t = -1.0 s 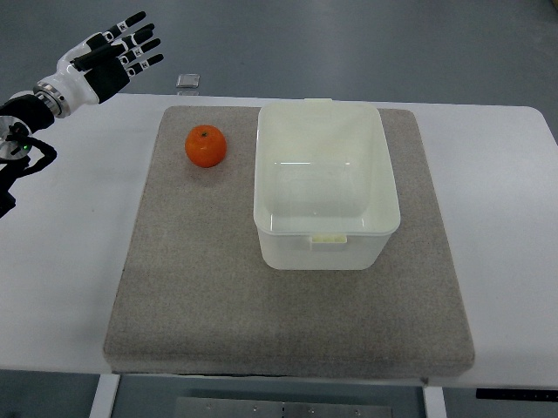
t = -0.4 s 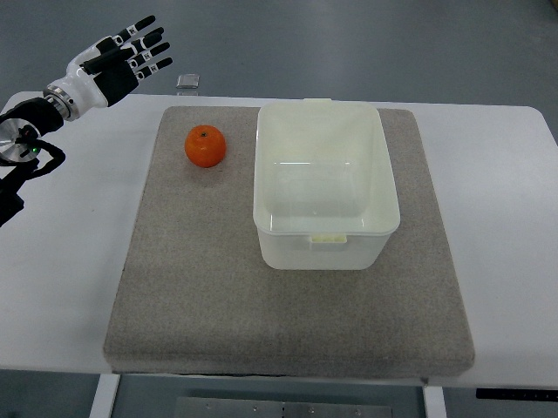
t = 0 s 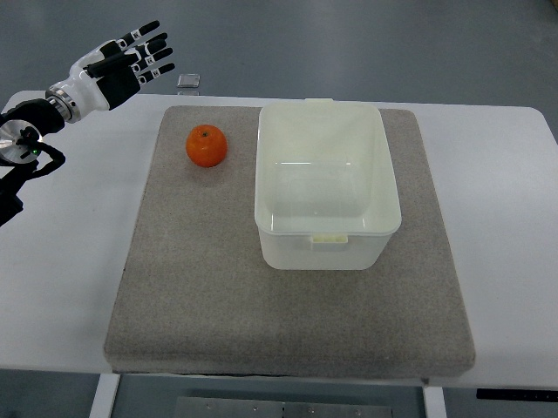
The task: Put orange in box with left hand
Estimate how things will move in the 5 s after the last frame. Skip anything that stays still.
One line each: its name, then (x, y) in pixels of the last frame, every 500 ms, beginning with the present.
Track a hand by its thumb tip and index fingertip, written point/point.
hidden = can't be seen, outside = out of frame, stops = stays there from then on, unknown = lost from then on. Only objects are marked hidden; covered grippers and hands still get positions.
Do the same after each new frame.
orange: (206, 146) (206, 146) (206, 146) (206, 146) (205, 146) (204, 145) (192, 94) (205, 54) (277, 94) (309, 145) (317, 158)
black and white robot hand: (165, 44)/(159, 24) (213, 118)/(217, 64) (189, 137)/(209, 78) (206, 169)/(237, 116) (204, 170)/(231, 126) (203, 171)/(225, 136) (192, 123)/(214, 86) (205, 87)/(232, 46) (268, 128)/(307, 89) (294, 175)/(337, 145) (298, 176)/(347, 135)

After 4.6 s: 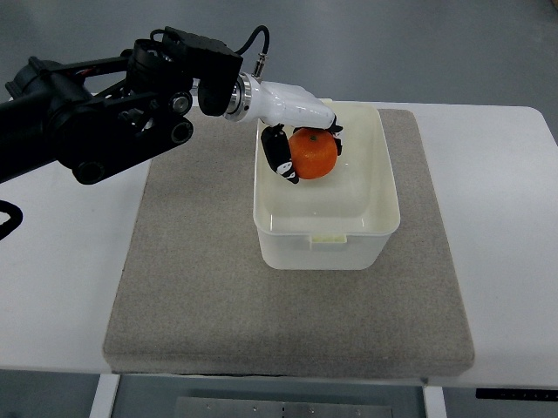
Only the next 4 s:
orange: (312, 153) (318, 159) (323, 165) (323, 174) stops
black and white robot hand: (296, 182)/(340, 153) (299, 175)/(348, 131) (301, 168)/(356, 110) (301, 87)/(331, 10) (266, 37)/(258, 0) (202, 16)/(192, 0) (175, 31)/(171, 7) (169, 39)/(166, 18) (169, 58)/(165, 38)

